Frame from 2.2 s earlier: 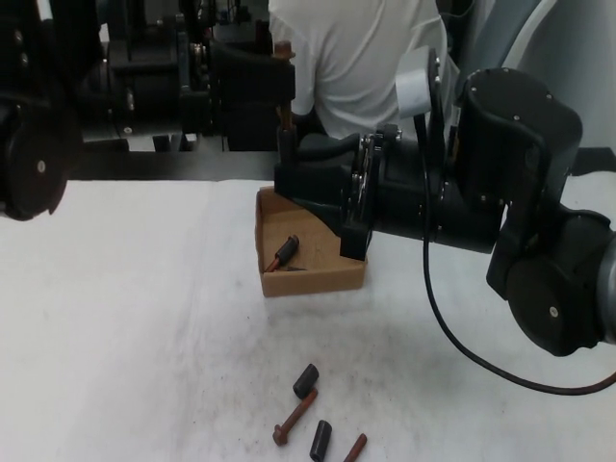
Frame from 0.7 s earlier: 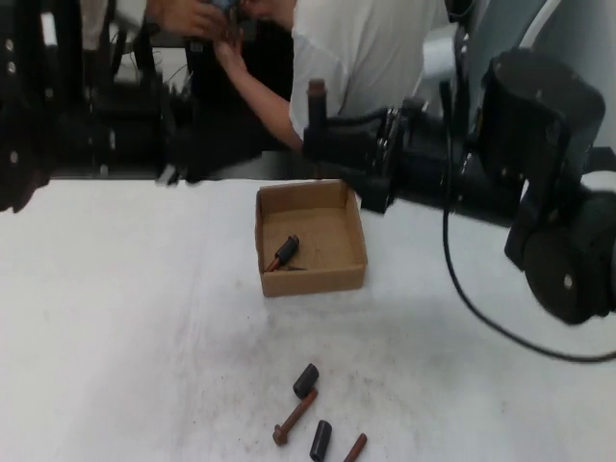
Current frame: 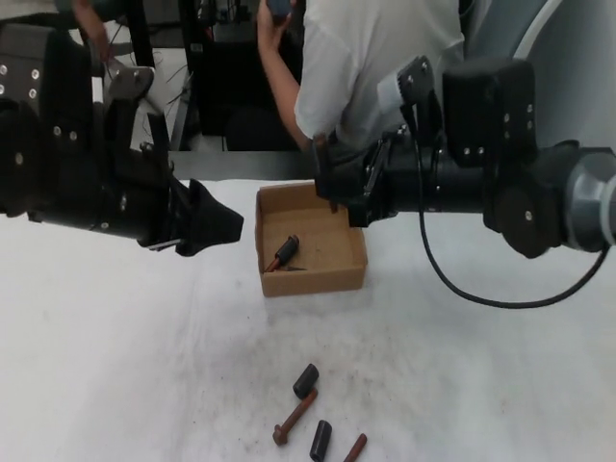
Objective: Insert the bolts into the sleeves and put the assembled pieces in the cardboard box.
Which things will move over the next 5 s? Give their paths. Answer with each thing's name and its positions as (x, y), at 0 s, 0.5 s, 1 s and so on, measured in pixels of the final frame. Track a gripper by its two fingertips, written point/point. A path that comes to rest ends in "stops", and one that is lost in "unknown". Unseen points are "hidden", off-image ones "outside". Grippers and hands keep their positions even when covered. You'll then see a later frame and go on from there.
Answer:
rusty bolt: (326, 173) (337, 215) (348, 224) (350, 232) (336, 235) (332, 246) (329, 251) stops
black sleeve: (324, 167) (334, 208) (346, 218) (346, 224) (332, 229) (328, 244) (324, 249) stops
left gripper: (242, 229)/(232, 220) (237, 263)/(227, 252) (236, 264)/(226, 253) (236, 264)/(226, 253) (236, 264)/(226, 253) (236, 264)/(226, 253) (240, 275)/(230, 265) (262, 334)/(249, 324) (284, 393)/(268, 383) (313, 394)/(297, 383) (306, 429)/(278, 416)
right gripper: (317, 189)/(328, 174) (326, 228)/(339, 214) (340, 232)/(352, 218) (342, 240)/(354, 225) (326, 239)/(339, 224) (324, 216)/(341, 195) (340, 156)/(352, 137) (349, 175)/(358, 160) (357, 193)/(363, 183) (327, 232)/(334, 221) (327, 232)/(334, 222)

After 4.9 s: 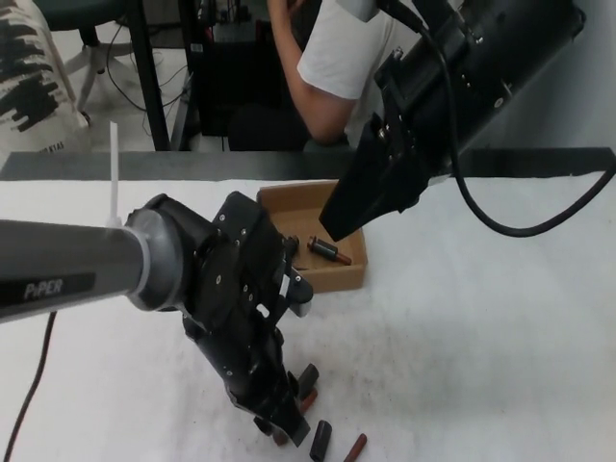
left gripper: (303, 439)/(274, 425) (320, 392)/(293, 379) (316, 408)/(288, 393) (316, 411)/(288, 395) (316, 419)/(289, 403) (318, 415)/(294, 396) (317, 418)/(297, 400) (309, 347)/(295, 333) (307, 375)/(282, 364) (304, 397)/(278, 386) (321, 411)/(294, 398)

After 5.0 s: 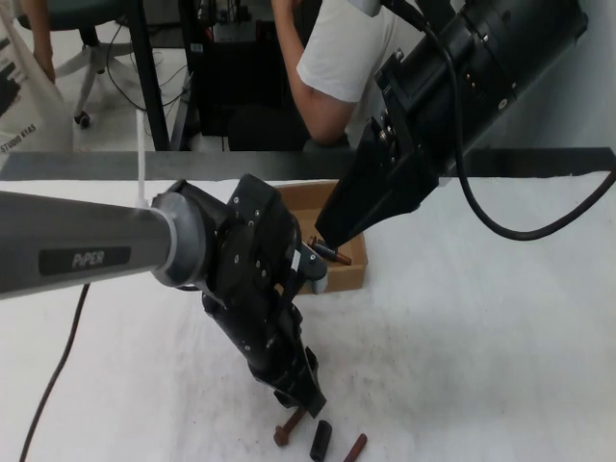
black sleeve: hidden (306, 386) (316, 373) (318, 331) (294, 251) (244, 178) (201, 239) (176, 251) (173, 253) stops
left gripper: (321, 411)/(294, 398) (317, 419)/(295, 399) (325, 401)/(306, 385) (325, 353)/(310, 340) (300, 266)/(290, 257) (256, 193)/(250, 184) (214, 256)/(207, 245) (190, 272)/(183, 262) stops
right gripper: (323, 239)/(330, 228) (323, 239)/(330, 228) (323, 239)/(330, 229) (328, 247)/(335, 237) (344, 290)/(343, 279) (367, 367)/(346, 357) (329, 449)/(310, 430) (301, 415)/(273, 382) (326, 431)/(297, 407) (331, 442)/(299, 421) (324, 448)/(290, 427)

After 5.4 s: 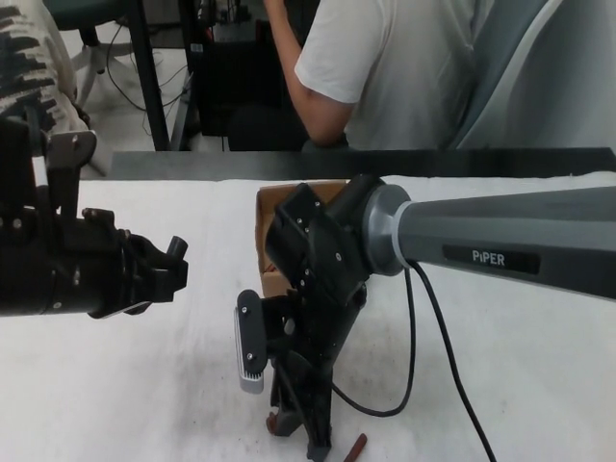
black sleeve: (172, 255) (172, 256) (172, 257) (174, 246) (177, 219) (180, 192) (188, 165) (203, 139) (217, 112) (231, 111) (242, 119)
rusty bolt: (292, 410) (296, 407) (299, 406) (299, 406) hidden hidden hidden hidden (272, 28) (274, 24) (258, 18)
left gripper: (187, 275)/(180, 265) (187, 276)/(180, 266) (187, 277)/(180, 267) (188, 266)/(181, 255) (192, 238)/(185, 228) (195, 210)/(188, 200) (204, 184)/(196, 173) (219, 159)/(209, 148) (235, 135)/(223, 123) (250, 135)/(234, 121) (261, 142)/(243, 127)
right gripper: (319, 453)/(282, 431) (329, 449)/(295, 428) (333, 446)/(300, 425) (330, 446)/(295, 424) outside outside outside outside (262, 4)/(273, 12) (262, 2)/(274, 8) (248, 0)/(259, 2)

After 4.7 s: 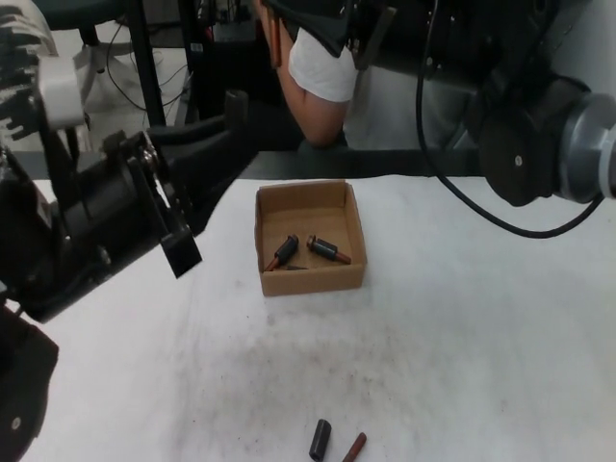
black sleeve: (237, 118) (245, 120) (233, 90) (239, 86) (244, 88) (244, 90) (243, 91) (243, 92) (243, 92) (245, 94) (246, 96)
rusty bolt: (274, 22) (247, 15) (242, 13) (243, 9) (243, 13) (242, 20) (242, 23) (242, 23) (242, 23) (242, 23) (242, 31)
left gripper: (256, 142)/(239, 126) (265, 142)/(246, 127) (253, 114)/(233, 99) (261, 111)/(241, 96) (265, 114)/(245, 99) (266, 116)/(245, 100) (265, 117)/(245, 101) stops
right gripper: (263, 0)/(274, 5) (239, 0)/(249, 1) (235, 0)/(245, 0) (236, 0)/(246, 0) (234, 0)/(245, 0) (231, 0)/(243, 2) (230, 0)/(242, 2) (231, 0)/(242, 1) (231, 0)/(242, 0) (231, 0)/(243, 0) (230, 6)/(242, 9)

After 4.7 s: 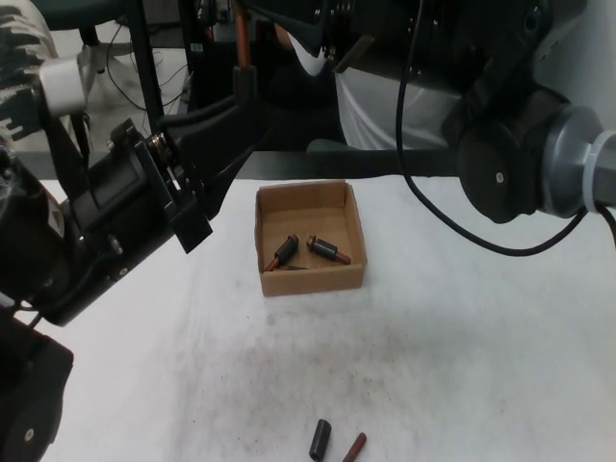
black sleeve: (245, 94) (247, 97) (247, 99) (244, 96) (246, 97) (254, 141) (272, 213) (286, 230) (294, 238) (303, 246) (304, 248)
rusty bolt: (243, 23) (242, 36) (242, 48) (243, 63) (245, 96) (253, 155) (269, 222) (283, 238) (294, 245) (304, 252) (306, 254)
left gripper: (267, 119)/(246, 104) (268, 122)/(247, 107) (269, 124)/(248, 109) (266, 121)/(245, 106) (266, 123)/(247, 108) (269, 164)/(254, 150) (281, 235)/(269, 221) (294, 250)/(282, 233) (301, 248)/(288, 226) (309, 246)/(294, 219) (291, 249)/(282, 217)
right gripper: (231, 0)/(243, 0) (229, 11)/(241, 15) (228, 19)/(241, 27) (223, 19)/(243, 32) (270, 7)/(287, 12) (298, 0)/(314, 0) outside (348, 184)/(360, 177) (352, 195)/(364, 186) (356, 206)/(368, 195) (369, 186)/(380, 177)

